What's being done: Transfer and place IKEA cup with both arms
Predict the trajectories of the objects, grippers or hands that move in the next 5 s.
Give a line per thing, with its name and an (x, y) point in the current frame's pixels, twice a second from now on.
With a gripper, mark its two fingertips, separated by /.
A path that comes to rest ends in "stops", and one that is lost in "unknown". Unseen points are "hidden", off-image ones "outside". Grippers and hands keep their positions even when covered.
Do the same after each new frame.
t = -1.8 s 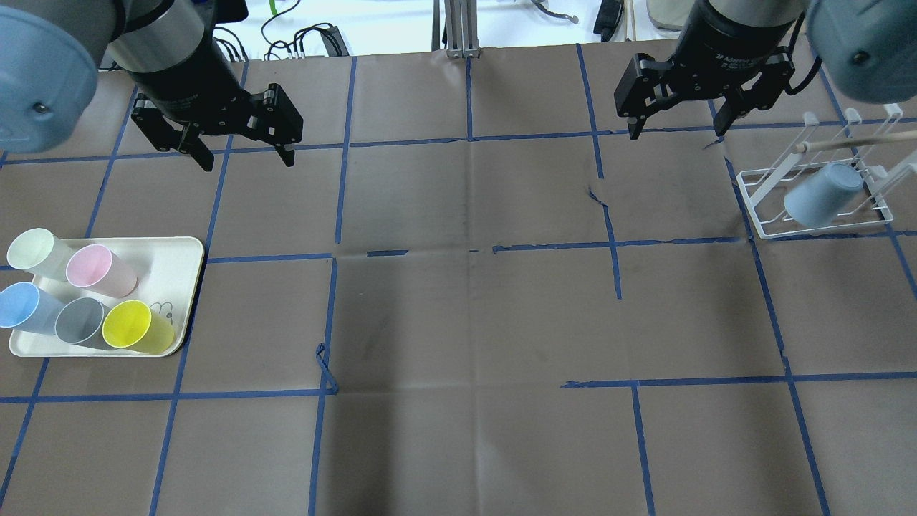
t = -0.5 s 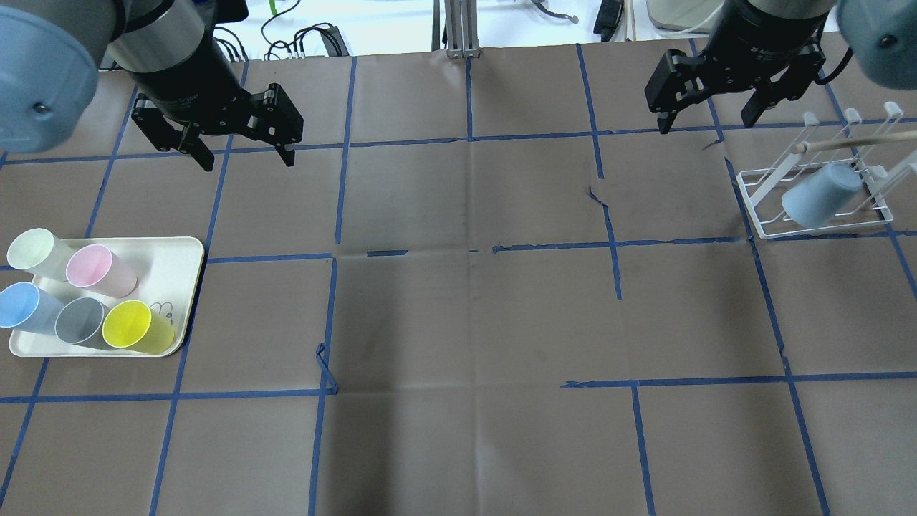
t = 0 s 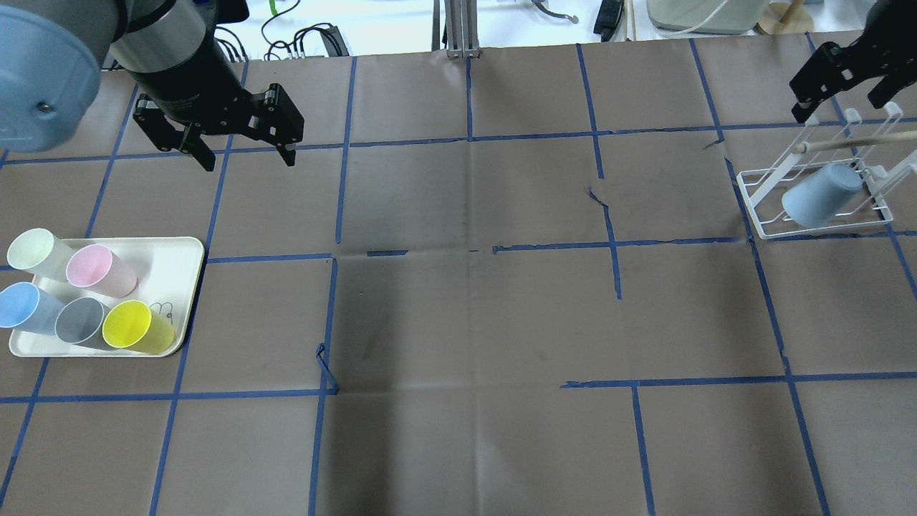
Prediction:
light blue cup: (822, 195) (822, 195) (822, 195) (822, 195) (822, 195) (825, 196) (827, 197) (828, 198) (842, 173) (857, 147) (808, 127)
robot's right gripper: (800, 116)/(871, 104) (859, 129)/outside (835, 164)/(888, 151) (814, 182)/(866, 171) (808, 186)/(860, 173) (802, 191)/(854, 179) (806, 192)/(853, 182) (817, 192)/(856, 183) (836, 168)/(878, 159) (857, 143)/(904, 134) (810, 108)/(855, 99)

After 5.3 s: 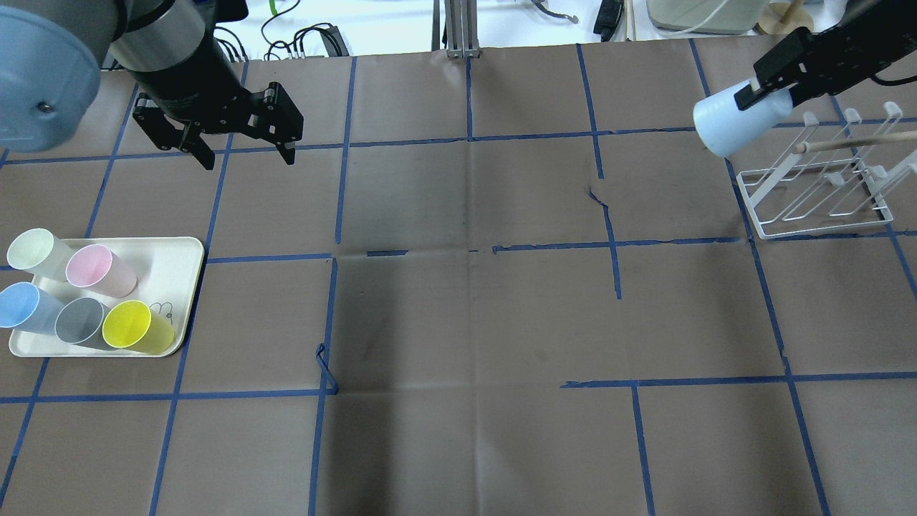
light blue cup: (741, 118) (615, 140) (517, 147) (475, 150) (445, 153) (444, 153) (444, 153) (444, 153) (440, 156) (435, 159) (430, 160)
robot's left gripper: (216, 163)/(289, 158) (216, 163)/(289, 158) (218, 172)/(289, 163) (237, 209)/(294, 185) (262, 228)/(296, 185) (326, 185)/(337, 120) (375, 132)/(376, 58) (405, 136)/(411, 72) (423, 144)/(427, 127) (425, 136)/(425, 134) (424, 134)/(424, 131)
robot's right gripper: (735, 104)/(770, 109) (621, 119)/(639, 147) (528, 124)/(538, 161) (465, 132)/(472, 173) (459, 134)/(466, 175) (459, 134)/(466, 175) (459, 134)/(466, 175) (459, 134)/(466, 175) (458, 135)/(465, 175) (461, 128)/(470, 178) (487, 115)/(496, 172)

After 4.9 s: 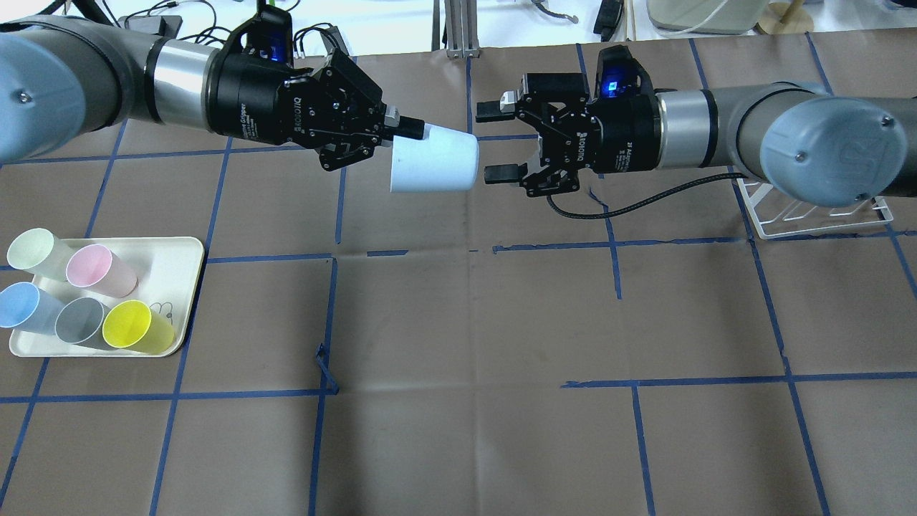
light blue cup: (433, 158) (391, 188) (288, 226) (201, 221) (151, 242) (141, 258) (151, 265) stops
robot's left gripper: (424, 135)/(425, 132) (396, 176)/(397, 175) (303, 217)/(304, 217) (200, 202)/(202, 202) (151, 225)/(154, 225) (158, 253)/(160, 253) (164, 257)/(169, 256) (150, 253)/(179, 250) (139, 225)/(195, 223) (188, 182)/(252, 183) (212, 155)/(283, 161)
robot's right gripper: (479, 116)/(488, 173) (546, 128)/(573, 166) (572, 151)/(632, 154) (635, 142)/(708, 131) (646, 127)/(725, 124) (636, 132)/(715, 133) stops

